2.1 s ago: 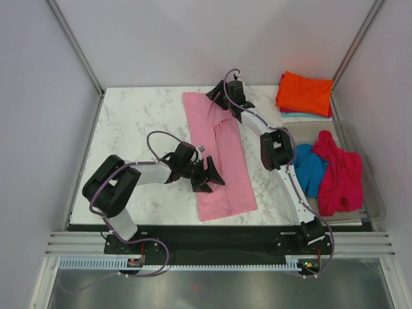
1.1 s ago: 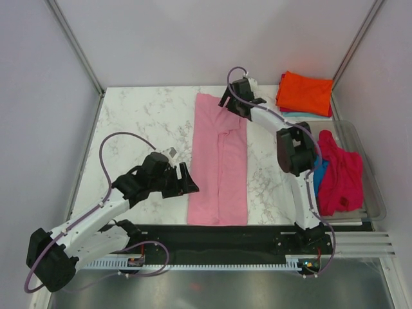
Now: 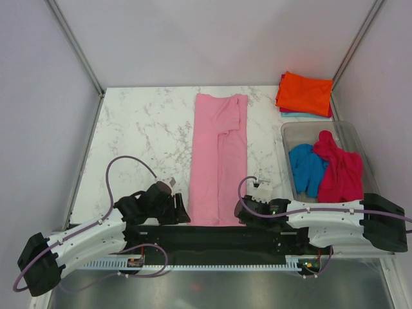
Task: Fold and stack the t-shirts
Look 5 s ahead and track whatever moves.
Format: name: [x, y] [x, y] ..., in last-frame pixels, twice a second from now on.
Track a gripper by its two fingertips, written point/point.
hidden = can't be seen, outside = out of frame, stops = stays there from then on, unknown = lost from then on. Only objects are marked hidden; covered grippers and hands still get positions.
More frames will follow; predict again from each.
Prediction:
pink t-shirt: [219, 161] [219, 161] [219, 161] [220, 153] [221, 140] [221, 135] stops
robot's left gripper: [178, 221]/[189, 219] [178, 222]/[189, 221] [187, 220]/[189, 220] [197, 202]/[197, 202] [196, 162]/[196, 162] [196, 138]/[196, 138] [194, 136]/[198, 135] [175, 134]/[185, 129] [182, 175]/[192, 172] [185, 172]/[194, 169] [193, 172]/[201, 169]
robot's right gripper: [240, 218]/[249, 219] [238, 219]/[242, 220] [240, 220]/[241, 220] [242, 201]/[242, 201] [246, 156]/[246, 156] [246, 137]/[246, 137] [242, 134]/[246, 135] [248, 127]/[263, 132] [243, 170]/[254, 173] [246, 171]/[248, 171] [244, 171]/[244, 171]

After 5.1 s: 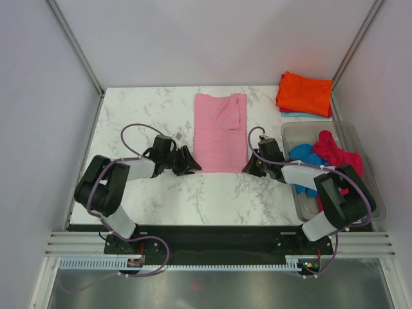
pink t-shirt: [221, 134] [220, 137] [216, 151] [215, 160] [214, 160] [213, 156] [211, 154] [209, 155] [207, 156] [207, 156] [215, 151]
robot's left gripper: [195, 171]/[201, 168] [197, 173]/[197, 173] [195, 184]/[195, 184] [193, 172]/[193, 172] [186, 150]/[186, 150] [179, 138]/[191, 131] [170, 139]/[185, 131] [160, 163]/[177, 157] [156, 170]/[174, 165] stops
robot's right gripper: [244, 171]/[244, 171] [244, 173]/[245, 173] [250, 177]/[250, 177] [251, 159]/[252, 159] [244, 142]/[244, 142] [229, 119]/[241, 123] [237, 150]/[250, 154] [220, 173]/[236, 175] [230, 142]/[249, 147] [226, 139]/[239, 143] [234, 141]/[234, 141]

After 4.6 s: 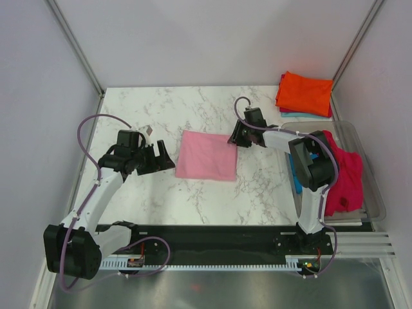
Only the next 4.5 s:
pink t-shirt: [207, 156] [217, 149] [254, 109] [275, 97] [291, 81] [291, 78] [298, 79] [301, 91] stops
robot's right gripper: [229, 142]/[234, 144] [237, 129]/[237, 129] [261, 82]/[261, 82] [285, 75]/[285, 75] [295, 60]/[295, 60] [300, 56]/[300, 56] [313, 55]/[313, 55] [322, 77]/[330, 82] [339, 66]/[354, 78] [331, 69]/[352, 82]

